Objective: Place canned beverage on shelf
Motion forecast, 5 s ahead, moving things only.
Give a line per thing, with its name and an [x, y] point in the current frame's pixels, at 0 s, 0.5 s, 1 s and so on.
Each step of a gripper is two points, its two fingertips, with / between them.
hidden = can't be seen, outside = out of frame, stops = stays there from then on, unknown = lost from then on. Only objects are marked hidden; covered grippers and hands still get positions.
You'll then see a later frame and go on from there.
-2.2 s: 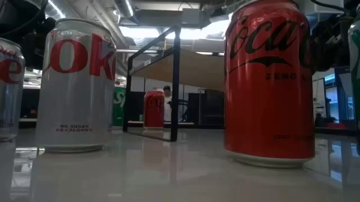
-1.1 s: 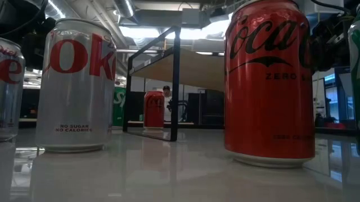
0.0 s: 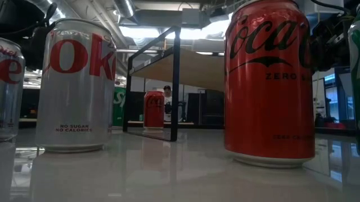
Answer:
robot's left gripper: [100, 72]/[98, 70] [101, 78]/[103, 71] [104, 65]/[105, 56] [104, 65]/[105, 54] [104, 67]/[106, 48] [107, 29]/outside [120, 26]/outside [81, 23]/outside [31, 36]/outside [18, 42]/outside [15, 62]/outside

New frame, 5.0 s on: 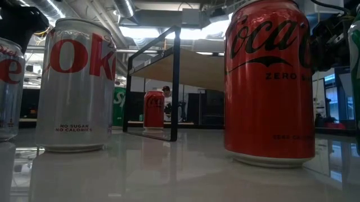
silver Diet Coke can: [3, 90] [3, 90] [3, 90] [3, 90] [2, 89] [0, 88] [6, 89] [14, 74] [35, 32] hidden hidden
robot's left gripper: [15, 62]/outside [16, 73]/outside [17, 74]/outside [19, 73]/outside [11, 73]/outside [4, 73]/outside [12, 75]/outside [21, 66]/outside [46, 28]/[32, 0] outside outside
robot's right gripper: [280, 60]/[280, 60] [280, 60]/[280, 60] [280, 59]/[280, 59] [280, 60]/[280, 60] [280, 60]/[280, 60] [280, 60]/[280, 60] [280, 59]/[279, 59] [283, 36]/[277, 47] [295, 8]/[282, 26] outside/[285, 19] [297, 0]/[284, 20]

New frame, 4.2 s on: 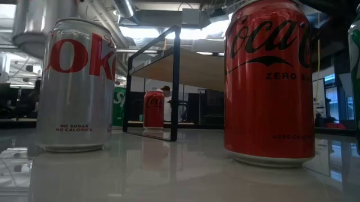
silver Diet Coke can: [45, 10] hidden hidden hidden hidden [173, 17] [177, 17] [183, 15] [188, 14] [190, 15] [191, 16]
robot's left gripper: [62, 12]/outside outside outside outside [155, 1]/outside [162, 17]/outside [171, 18]/[178, 0] [181, 11]/outside [182, 11]/outside [181, 12]/outside [179, 6]/outside
robot's right gripper: outside/[285, 19] [296, 1]/[284, 20] outside/[283, 22] outside/[281, 27] outside/[275, 9] outside/[225, 13] [193, 1]/[188, 23] outside/[181, 18] outside/[181, 18] [187, 2]/[182, 21] [189, 2]/[185, 20]

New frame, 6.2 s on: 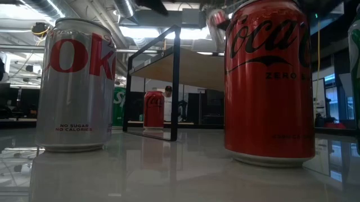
silver Diet Coke can: [226, 33] [231, 41] [235, 49] [239, 55] [240, 55] [241, 55] hidden hidden hidden hidden hidden
robot's left gripper: [168, 16]/[175, 3] [172, 13]/outside [172, 13]/outside [172, 13]/outside [172, 13]/outside [172, 13]/outside [172, 13]/outside [171, 13]/outside [171, 13]/outside [171, 13]/outside [174, 6]/outside
robot's right gripper: [218, 24]/[219, 33] [226, 46]/[229, 53] [224, 59]/[229, 65] [224, 63]/[229, 68] [224, 63]/[229, 69] [224, 63]/[229, 69] [224, 65]/[230, 72] [225, 58]/[231, 66] [228, 50]/[233, 58] [226, 40]/[233, 48] [226, 17]/[227, 28]

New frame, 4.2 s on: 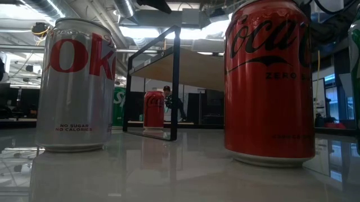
robot's left gripper: [171, 13]/outside [172, 13]/outside outside outside outside outside outside [95, 2]/outside [86, 4]/outside [90, 7]/outside [89, 25]/outside
robot's right gripper: [228, 48]/[233, 57] [225, 31]/[231, 40] [229, 6]/[225, 19] outside/[224, 13] outside outside outside/[216, 0] outside/[216, 3] stops

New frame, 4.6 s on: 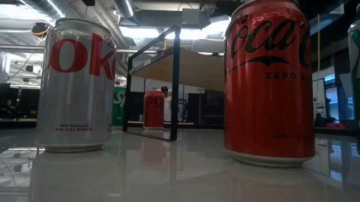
silver Diet Coke can: [77, 86] [78, 86] [79, 86] [79, 86] [79, 87] [79, 87] hidden hidden [185, 2] [189, 6] [195, 7]
robot's left gripper: [91, 7]/outside [82, 33]/outside [89, 56]/[81, 32] [94, 64]/[87, 47] [96, 69]/[89, 56] [92, 68]/[86, 57] [99, 40]/[96, 18] outside outside outside [187, 0]/outside
robot's right gripper: outside/[216, 3] outside/[216, 5] outside/[216, 5] outside/[216, 5] outside/[216, 6] outside/[216, 6] outside/[216, 6] outside outside outside outside/[205, 4]

